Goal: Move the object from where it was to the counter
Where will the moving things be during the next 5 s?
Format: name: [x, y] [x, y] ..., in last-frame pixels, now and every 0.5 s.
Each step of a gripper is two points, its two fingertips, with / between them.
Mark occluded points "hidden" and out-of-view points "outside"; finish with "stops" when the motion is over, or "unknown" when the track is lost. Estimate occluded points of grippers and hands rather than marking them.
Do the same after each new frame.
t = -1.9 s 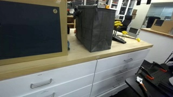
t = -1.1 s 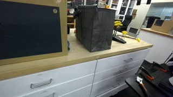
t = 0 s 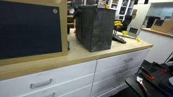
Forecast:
gripper: [144, 4]/[135, 5] [137, 3]/[128, 3] [137, 2]/[127, 1] [138, 5]/[128, 4] [136, 6]/[127, 5] [134, 9]/[125, 9] [134, 13]/[125, 13] [131, 16]/[123, 16] [126, 18]/[119, 17] [124, 22]/[117, 21] [120, 22]/[114, 20]

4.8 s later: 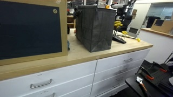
large yellow T-handle hex key: [116, 27] [116, 27] [116, 27] [116, 27] [116, 27] [116, 27] [117, 26] [119, 21] [121, 15] [125, 14] [132, 18]
gripper: [122, 22]/[115, 21] [119, 21]/[115, 20] [120, 21]/[115, 20] [120, 21]/[114, 19] [120, 22]/[114, 20] [118, 23]/[114, 22] [117, 23]/[115, 23] [118, 18]/[117, 17] [122, 11]/[121, 10] [127, 7]/[126, 7] [134, 12]/[133, 12]

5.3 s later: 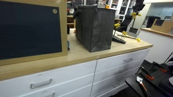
large yellow T-handle hex key: [135, 20] [138, 23] [138, 25] [138, 27] [139, 30] [133, 27] [127, 24] [129, 25] [134, 28] [137, 28] [135, 30]
gripper: [137, 15]/[135, 15] [139, 18]/[137, 19] [139, 20]/[137, 21] [140, 23]/[139, 24] [140, 26]/[139, 26] [134, 24]/[133, 25] [128, 19]/[126, 19] [129, 21]/[127, 21] [134, 24]/[133, 24] [138, 24]/[136, 25] [135, 26]/[134, 27]

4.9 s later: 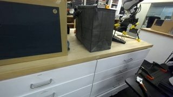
large yellow T-handle hex key: [136, 30] [133, 31] [130, 34] [126, 37] stops
gripper: [136, 26]/[134, 26] [133, 28]/[132, 28] [131, 29]/[129, 29] [129, 29]/[124, 30] [127, 24]/[122, 25] [127, 15]/[120, 16] [127, 10]/[119, 11] [129, 10]/[120, 10] [138, 10]/[128, 10] [149, 12]/[138, 13] [152, 9]/[142, 12]

